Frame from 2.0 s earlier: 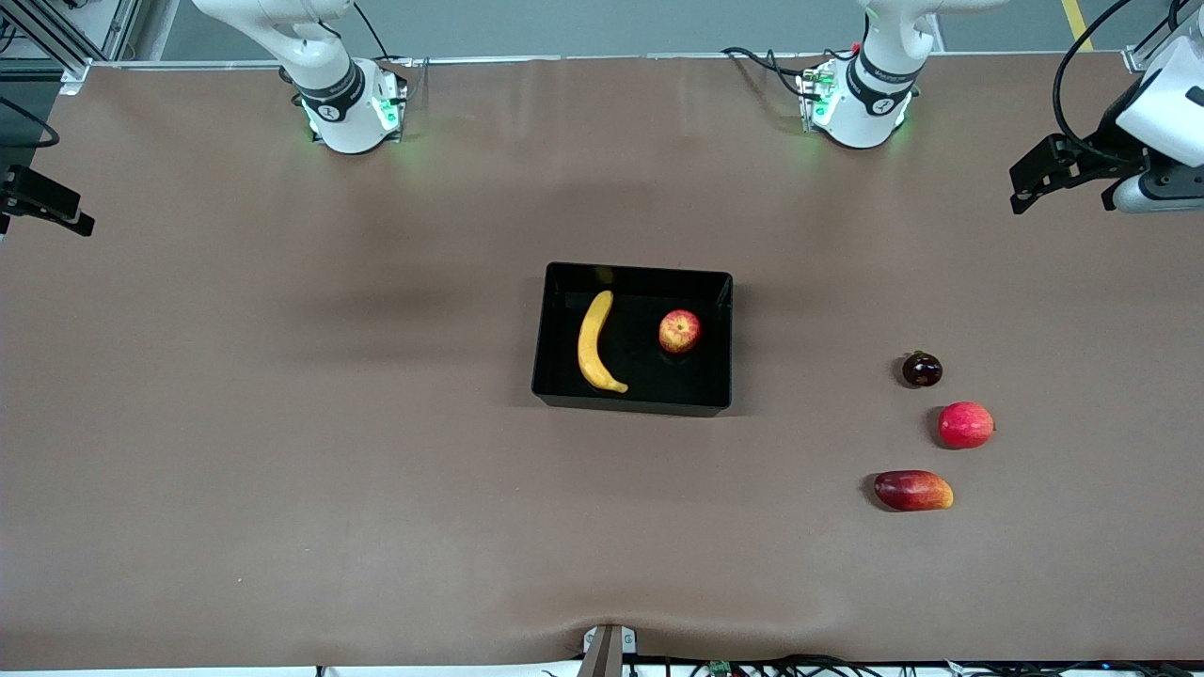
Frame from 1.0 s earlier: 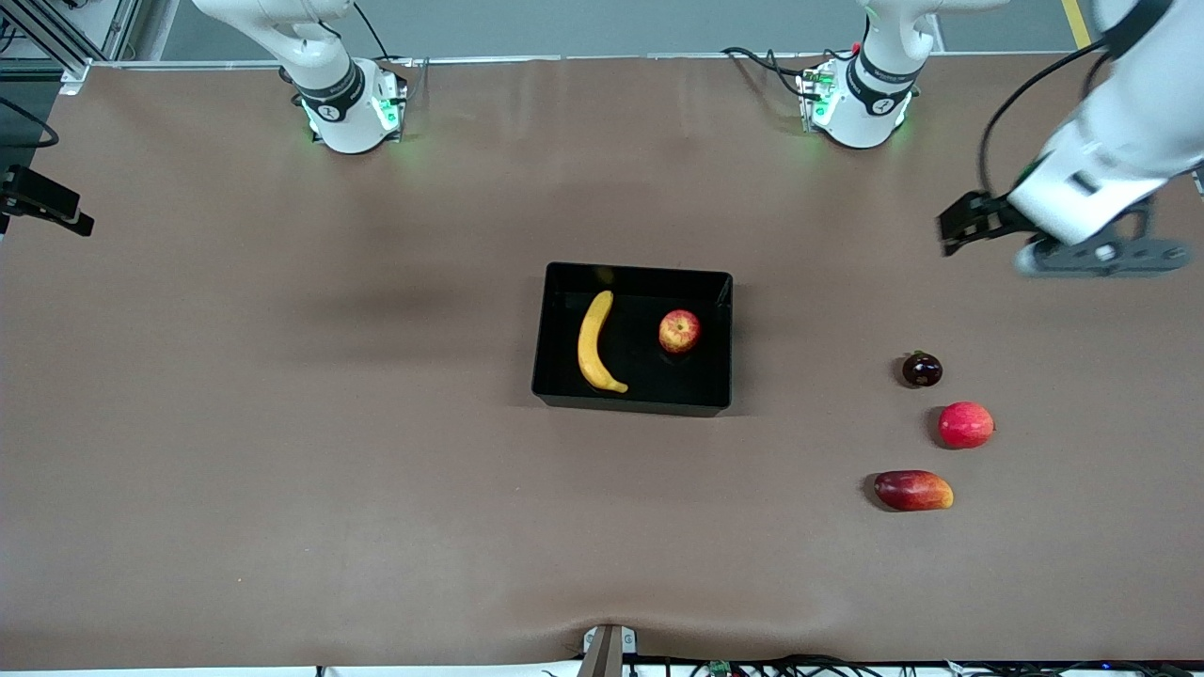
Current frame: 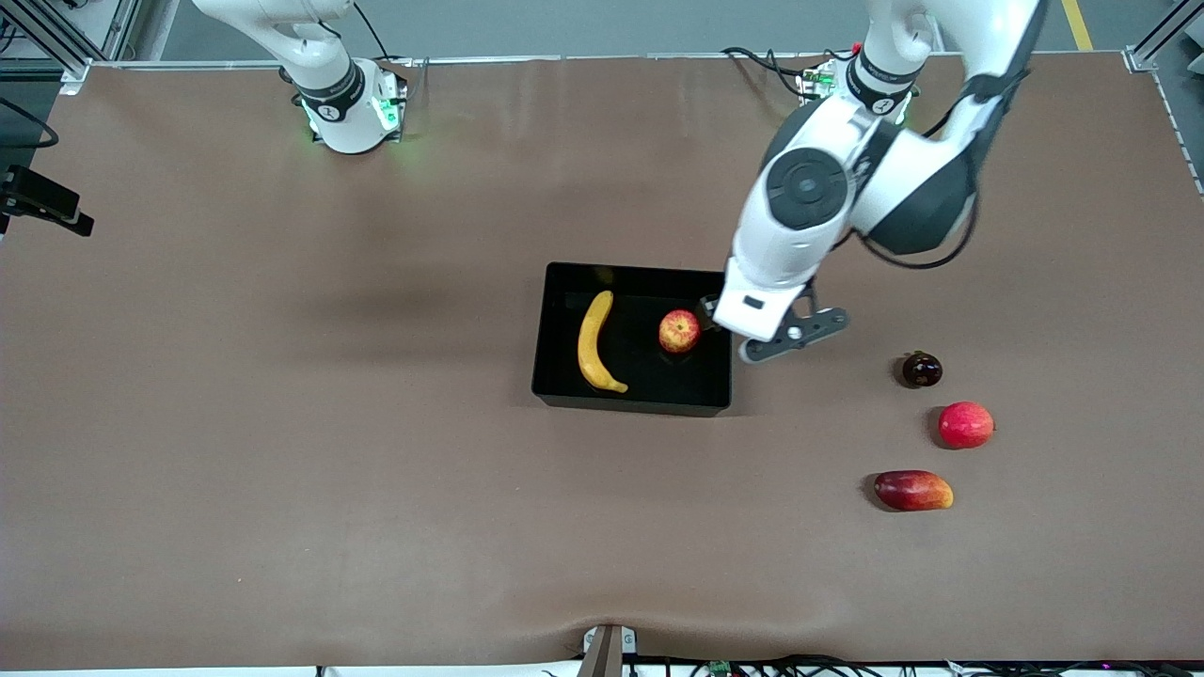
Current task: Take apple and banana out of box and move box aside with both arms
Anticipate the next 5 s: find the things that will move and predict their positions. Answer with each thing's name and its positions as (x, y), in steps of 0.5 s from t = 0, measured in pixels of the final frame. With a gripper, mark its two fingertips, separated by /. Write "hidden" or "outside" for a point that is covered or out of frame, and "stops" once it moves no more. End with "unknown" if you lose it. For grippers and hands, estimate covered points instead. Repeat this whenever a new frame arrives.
red-yellow apple: (679, 331) (679, 331) hidden (679, 331) (679, 331) (718, 347) (852, 362) (874, 383) (888, 404) (902, 425) (903, 427)
robot's left gripper: (719, 325)/(776, 303) (669, 336)/(717, 310) (658, 341)/(701, 315) (657, 343)/(698, 318) (659, 349)/(694, 328) (696, 350)/(740, 330) (839, 376)/(886, 356) (871, 424)/(911, 405) (888, 438)/(927, 420) (887, 442)/(935, 419) (870, 433)/(923, 411)

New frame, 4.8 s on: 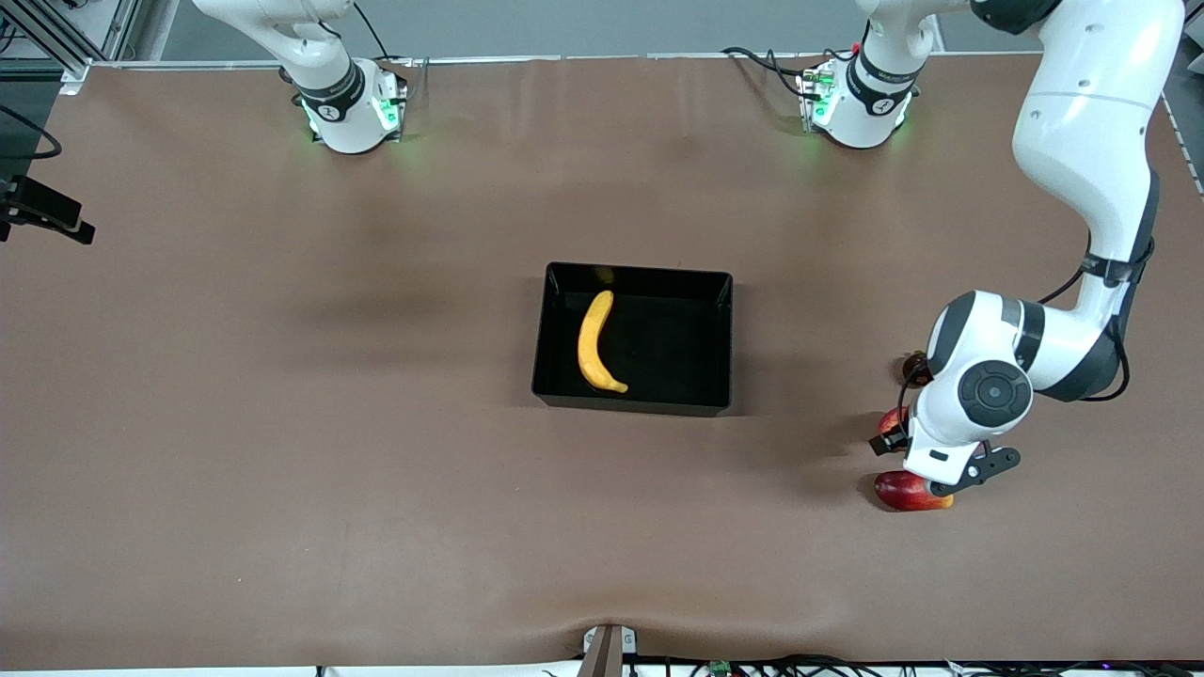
yellow banana: (598, 342) (598, 342) (598, 342) (598, 342) (597, 343) (595, 346) (593, 349) (637, 349) (711, 350) (794, 359) (821, 374)
robot's left gripper: (888, 443)/(937, 420) (797, 405)/(852, 387) (653, 356)/(709, 351) (585, 355)/(637, 355) (574, 356)/(623, 354) (570, 353)/(615, 353) (575, 360)/(595, 360) (583, 345)/(606, 345) (686, 351)/(712, 353) (790, 357)/(814, 359) (816, 370)/(838, 374)
robot's right gripper: (10, 233)/(89, 236) (9, 235)/(89, 237) (10, 237)/(90, 240) (10, 238)/(90, 241) (11, 239)/(90, 242) (15, 241)/(94, 243) (18, 242)/(100, 243) (33, 249)/(113, 250) (178, 276)/(248, 270) (369, 299)/(431, 301) (482, 332)/(536, 331)

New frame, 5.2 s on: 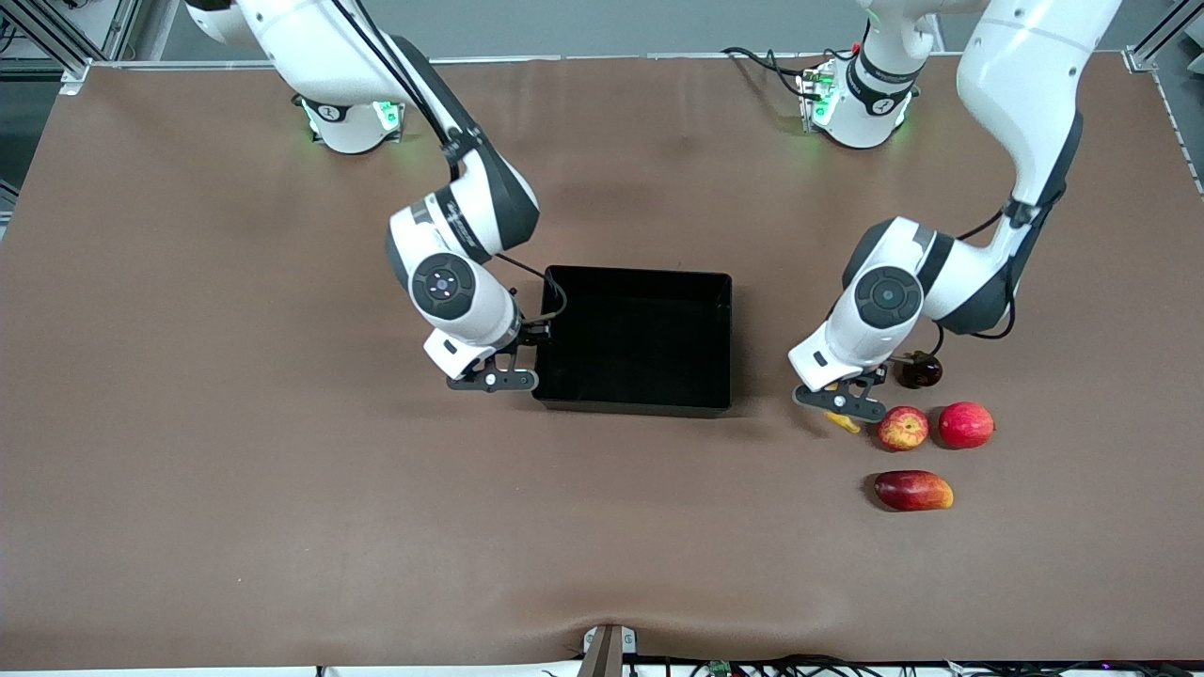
yellow banana: (831, 380) (831, 398) (846, 412) (847, 418) stops
black box: (632, 338) (632, 338) (634, 333) (594, 349) (487, 364) (359, 360) (284, 353) (260, 346) stops
robot's left gripper: (818, 379)/(840, 384) (815, 399)/(836, 405) (829, 415)/(850, 420) (827, 420)/(848, 425) (825, 424)/(878, 436) (897, 365)/(970, 380) (967, 339)/(1052, 348) (1015, 274)/(1106, 281) (1024, 240)/(1117, 247) (1042, 243)/(1134, 247) (1035, 236)/(1127, 240)
robot's right gripper: (494, 343)/(546, 342) (521, 338)/(558, 336) (539, 340)/(542, 340) (503, 347)/(506, 347) (389, 358)/(393, 358) (248, 362)/(251, 362) (174, 354)/(177, 354) (164, 345)/(167, 345) (155, 355)/(183, 350) (117, 421)/(171, 394) (115, 445)/(180, 419)

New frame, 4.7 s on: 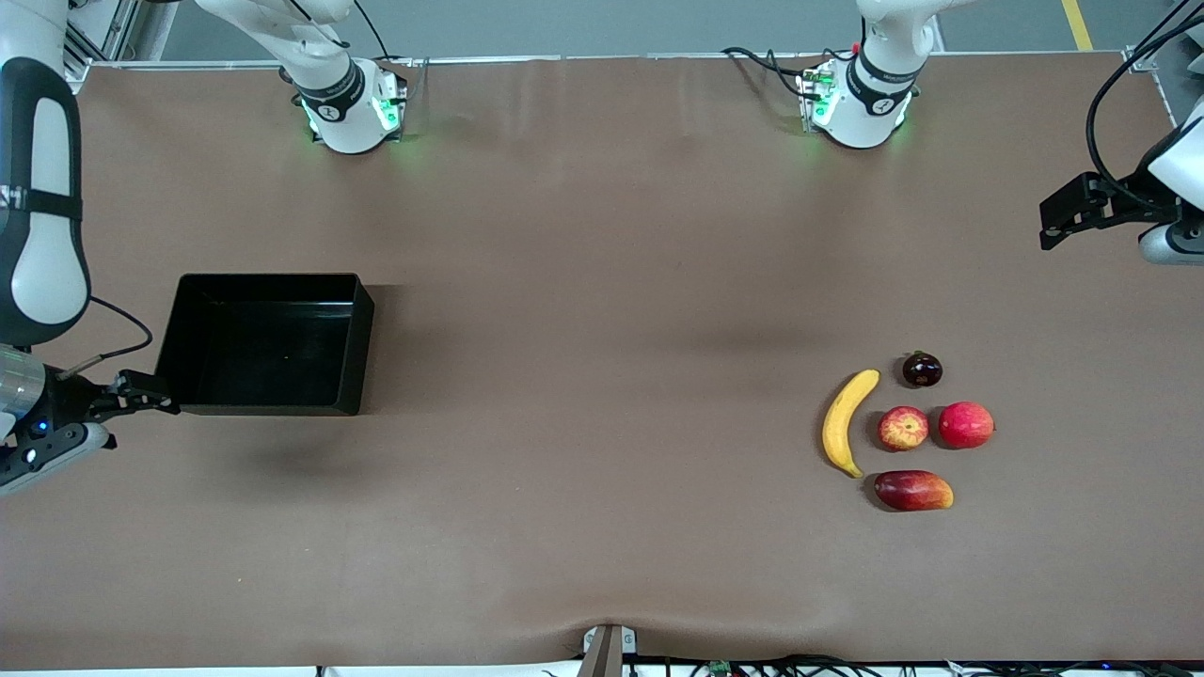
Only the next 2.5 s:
robot's left gripper: (1046, 244)/(1138, 247) (1019, 227)/(1108, 232) (997, 194)/(1083, 199) (1006, 194)/(1090, 197) (1002, 193)/(1085, 197) (1027, 195)/(1111, 196)
robot's right gripper: (114, 441)/(173, 409) (130, 406)/(195, 390) (76, 298)/(149, 285) (50, 206)/(128, 194) (11, 214)/(96, 205) (8, 217)/(94, 208)

